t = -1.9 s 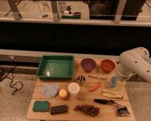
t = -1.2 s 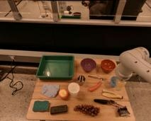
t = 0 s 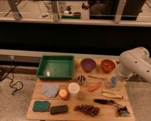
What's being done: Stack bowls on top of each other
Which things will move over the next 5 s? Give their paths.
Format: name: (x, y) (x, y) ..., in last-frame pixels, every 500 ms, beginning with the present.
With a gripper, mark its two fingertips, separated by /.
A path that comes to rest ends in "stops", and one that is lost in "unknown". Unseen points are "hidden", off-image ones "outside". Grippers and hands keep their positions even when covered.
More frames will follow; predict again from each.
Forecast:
robot's right gripper: (118, 89)/(114, 72) (118, 89)/(114, 72) (118, 89)/(114, 72) (118, 89)/(114, 72) (118, 89)/(114, 71) (117, 88)/(113, 70) (115, 84)/(111, 68) (112, 79)/(108, 64) (110, 76)/(107, 61) (109, 76)/(105, 61) (107, 76)/(102, 62)

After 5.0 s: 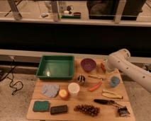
robot's right gripper: (107, 76)/(102, 62) (108, 77)/(102, 62) (111, 81)/(107, 65) (108, 77)/(104, 62) (107, 77)/(103, 62) (107, 77)/(102, 63) (106, 76)/(100, 63) (105, 75)/(100, 62) (103, 75)/(101, 62) stops

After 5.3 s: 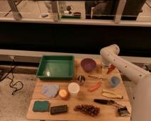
robot's right gripper: (103, 75)/(102, 62) (103, 75)/(102, 62) (103, 75)/(102, 62) (103, 75)/(102, 62) (103, 75)/(102, 62) (103, 75)/(102, 62) (103, 75)/(102, 62) (104, 74)/(103, 61) (105, 72)/(105, 60) (106, 73)/(107, 61) (107, 74)/(107, 63)

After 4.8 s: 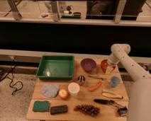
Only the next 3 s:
red bowl: (108, 66) (108, 66) (108, 66) (108, 66) (108, 66) (106, 65) (105, 65)
robot's right gripper: (107, 73)/(107, 62) (106, 74)/(107, 63) (106, 73)/(107, 65) (106, 74)/(106, 66) (105, 72)/(105, 68) (105, 70)/(105, 69) (105, 68)/(105, 67)

